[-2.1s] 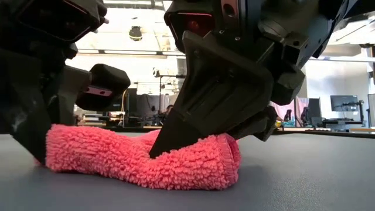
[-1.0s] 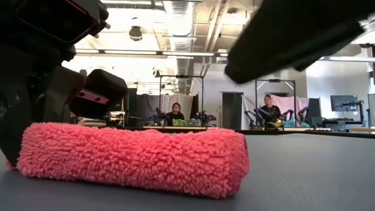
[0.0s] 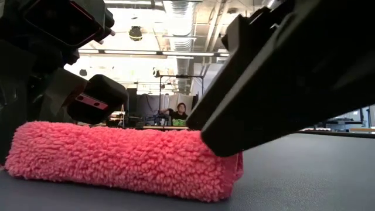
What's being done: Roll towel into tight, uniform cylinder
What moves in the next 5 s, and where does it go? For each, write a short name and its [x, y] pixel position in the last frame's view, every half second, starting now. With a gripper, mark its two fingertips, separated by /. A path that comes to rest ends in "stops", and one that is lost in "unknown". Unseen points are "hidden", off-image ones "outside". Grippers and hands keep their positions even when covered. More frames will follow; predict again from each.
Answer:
pink towel: [125, 160] [118, 159] [94, 151] [83, 138] [76, 144] [68, 150] [65, 154] [69, 158] [67, 157] [58, 156] [57, 152]
right gripper: [213, 149]/[190, 126] [206, 164]/[191, 141] [185, 177]/[192, 166] [165, 172]/[182, 172] [134, 160]/[158, 165] [104, 148]/[135, 158] [92, 145]/[127, 156] [90, 143]/[126, 156] [91, 137]/[130, 156] [102, 112]/[153, 164] [122, 57]/[141, 91]

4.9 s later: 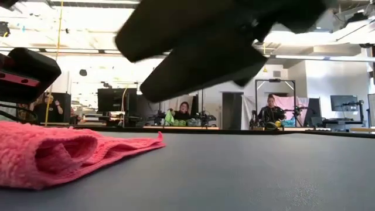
pink towel: [56, 154] [59, 147] [62, 142] [56, 137] [50, 138] [48, 145] [49, 143] [50, 143] [50, 144] [51, 146] [52, 147]
right gripper: [122, 52]/[146, 96] [123, 80]/[120, 70] [90, 122]/[98, 96] [69, 121]/[83, 109] [47, 125]/[69, 125] [52, 137]/[84, 144] [62, 140]/[91, 150] [67, 141]/[94, 153] [69, 141]/[95, 153] [68, 141]/[94, 153] [67, 138]/[92, 152]

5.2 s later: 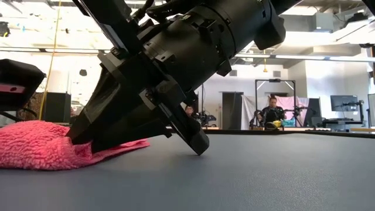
pink towel: [52, 147] [53, 145] [54, 142] [54, 142] [53, 144] [51, 146] [50, 149] [49, 152] [45, 154] stops
right gripper: [67, 137]/[92, 152] [78, 87]/[102, 107] [89, 38]/[112, 62] [84, 47]/[105, 67] [67, 96]/[88, 105] [51, 145]/[70, 143] [31, 161]/[59, 158] [9, 156]/[53, 157] [0, 153]/[52, 159] [0, 142]/[50, 155] [0, 135]/[48, 151]

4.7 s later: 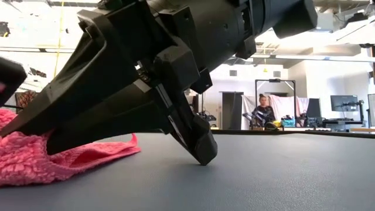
pink towel: [45, 152] [45, 153] [45, 153] [46, 153] [45, 151] [48, 150] [64, 153] [72, 152] [69, 145] [68, 144] [76, 152]
right gripper: [0, 135]/[48, 151] [0, 136]/[48, 151] [0, 137]/[48, 152] [0, 137]/[48, 152] [0, 133]/[47, 148] [12, 128]/[56, 145] [70, 143]/[112, 154] [108, 153]/[148, 159] [114, 153]/[153, 159] stops

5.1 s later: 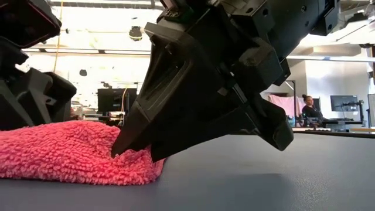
pink towel: [79, 154] [80, 155] [87, 146] [92, 139] [92, 139] [89, 141] [86, 140] [86, 139] [86, 138] [84, 140] [79, 144]
left gripper: [45, 154]/[54, 149] [36, 154]/[47, 149] [33, 154]/[44, 149] [30, 154]/[42, 149] [30, 154]/[42, 149] [28, 154]/[39, 150] [18, 155]/[32, 150] [13, 156]/[28, 151] stops
right gripper: [112, 155]/[153, 160] [108, 153]/[151, 159] [122, 76]/[146, 80] [131, 28]/[139, 28] [120, 93]/[125, 88] [122, 152]/[132, 140] [131, 173]/[143, 159] [155, 147]/[156, 127] [157, 101]/[151, 72] [122, 91]/[124, 63] [105, 147]/[116, 124]

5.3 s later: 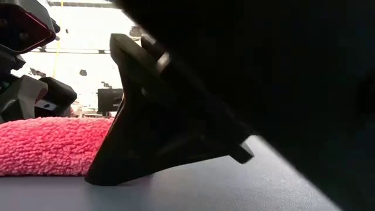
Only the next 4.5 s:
pink towel: [76, 147] [72, 146] [71, 145] [62, 146] [62, 146] [63, 147] [62, 147] [55, 148] [50, 150] [50, 150]
left gripper: [13, 156]/[28, 151] [1, 151]/[12, 147] outside outside outside outside outside outside outside outside
right gripper: [95, 181]/[111, 161] [98, 168]/[124, 154] [90, 163]/[127, 151] [63, 163]/[115, 150] [63, 163]/[115, 150] [63, 163]/[115, 150] [59, 163]/[112, 151] [38, 164]/[99, 156] [26, 165]/[92, 159] [28, 163]/[91, 156]

